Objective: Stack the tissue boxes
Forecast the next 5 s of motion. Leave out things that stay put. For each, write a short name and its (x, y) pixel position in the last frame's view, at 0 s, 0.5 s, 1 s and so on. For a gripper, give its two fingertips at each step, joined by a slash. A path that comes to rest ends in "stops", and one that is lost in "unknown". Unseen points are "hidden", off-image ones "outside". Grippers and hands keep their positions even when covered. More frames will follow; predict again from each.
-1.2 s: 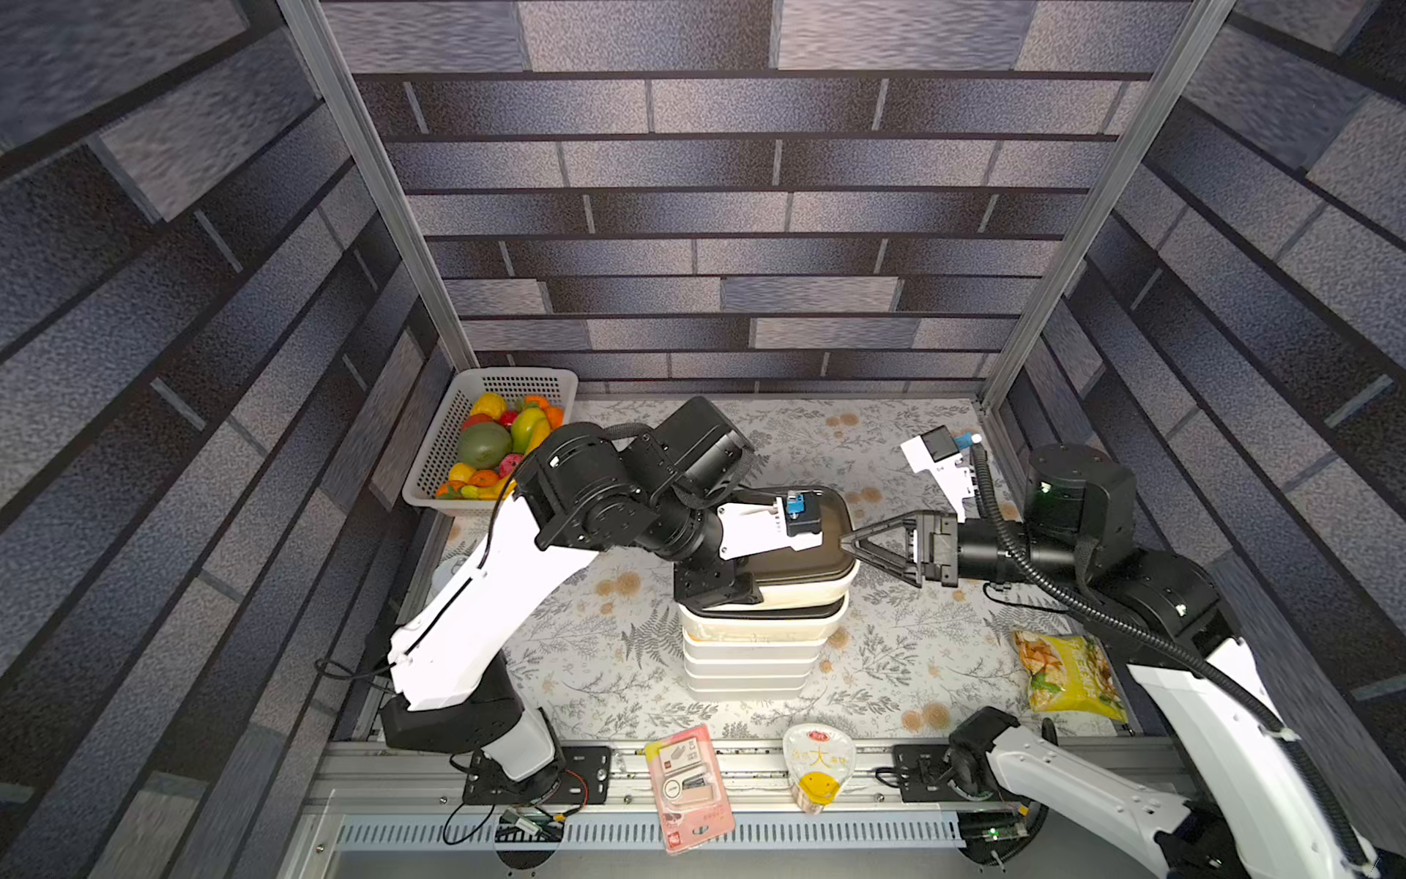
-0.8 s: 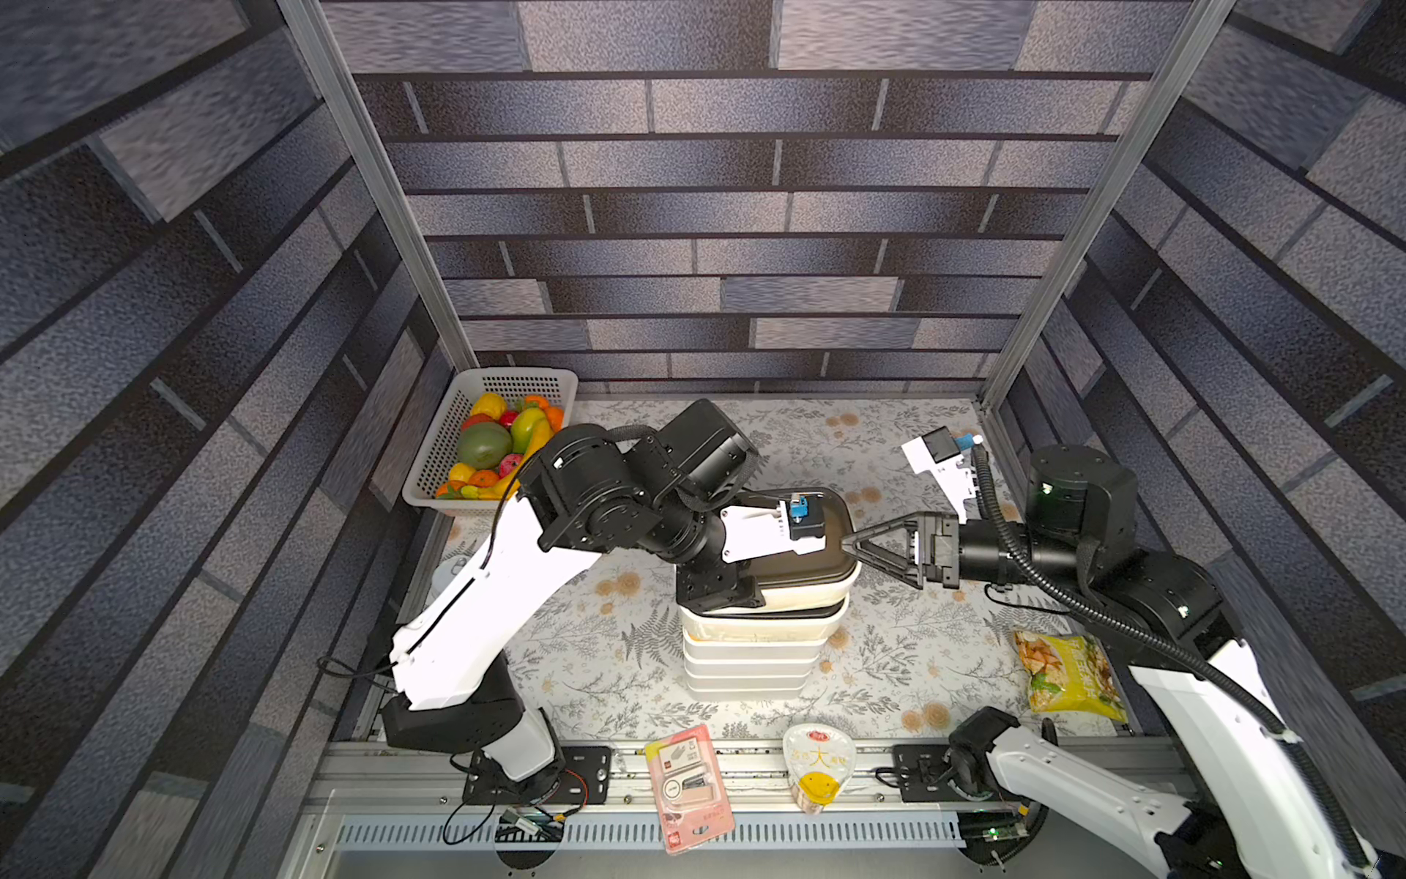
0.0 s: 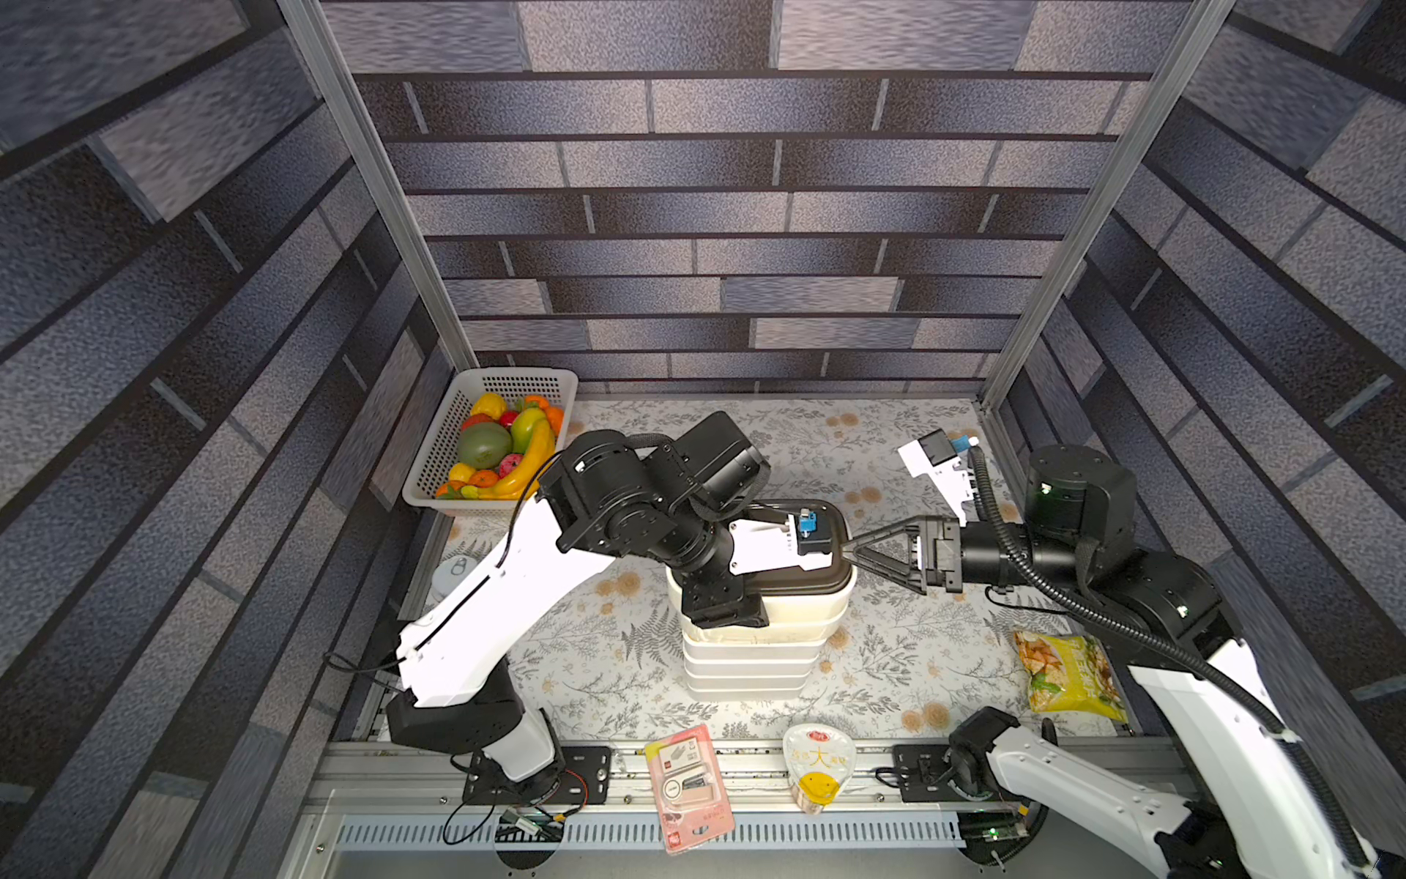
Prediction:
robot's left gripper: (760, 572)/(763, 624) (761, 571)/(763, 626) (762, 560)/(765, 620) (763, 555)/(766, 616) (761, 539)/(765, 605) (584, 494)/(631, 525) (616, 549)/(655, 564) (634, 555)/(669, 570) stops

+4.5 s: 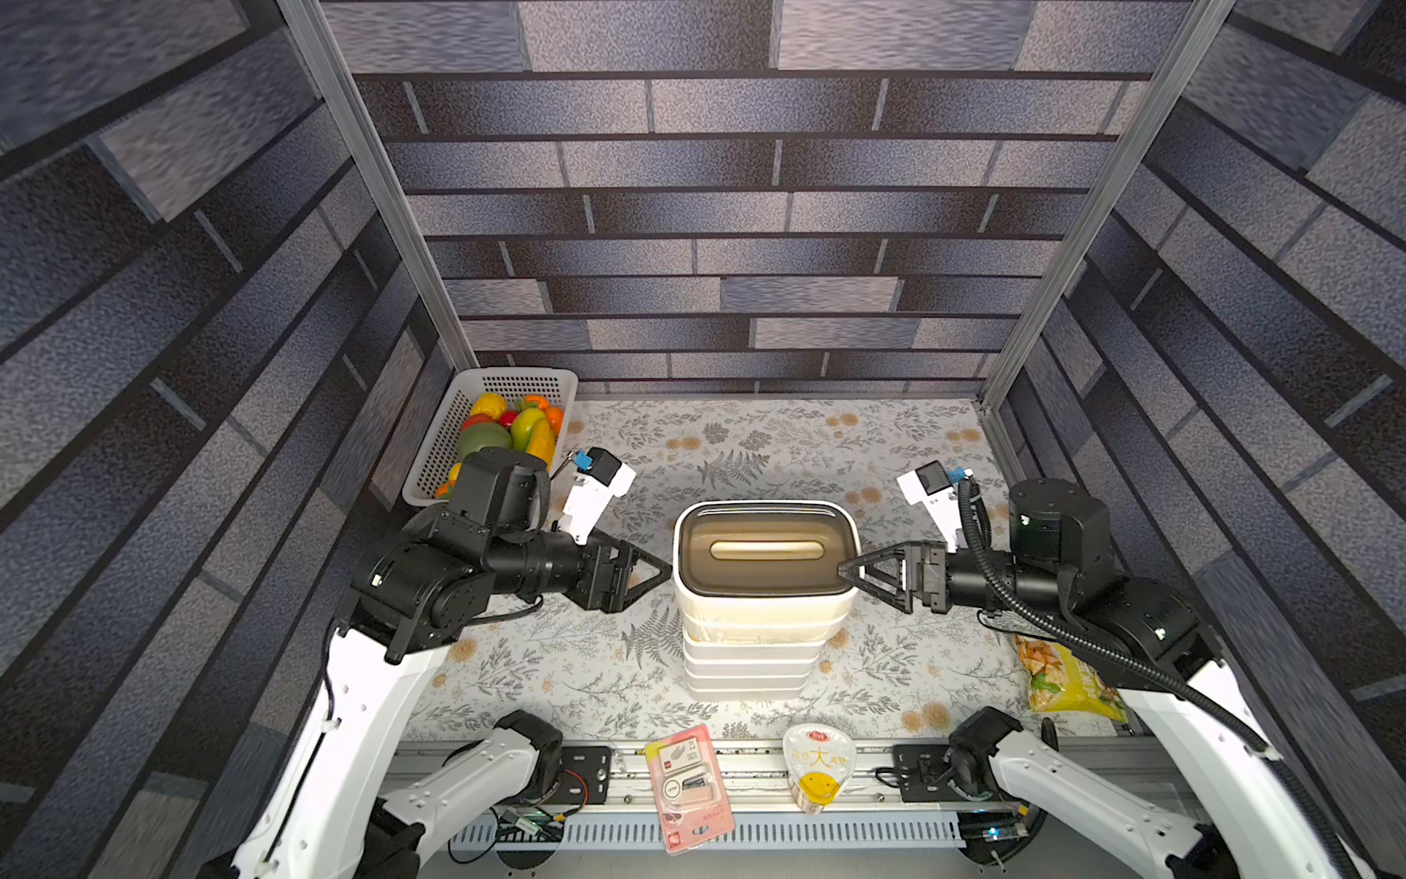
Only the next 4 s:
robot's left gripper: (636, 555)/(671, 572) (637, 556)/(672, 572) (589, 505)/(634, 517) (582, 426)/(634, 424) (527, 537)/(581, 518) (520, 540)/(574, 527) (528, 525)/(578, 515) stops
robot's right gripper: (837, 571)/(859, 566) (835, 566)/(855, 561) (854, 519)/(883, 508) (838, 428)/(878, 431) (878, 503)/(928, 514) (888, 533)/(942, 536) (883, 524)/(935, 523) (889, 510)/(939, 511) (887, 511)/(936, 511)

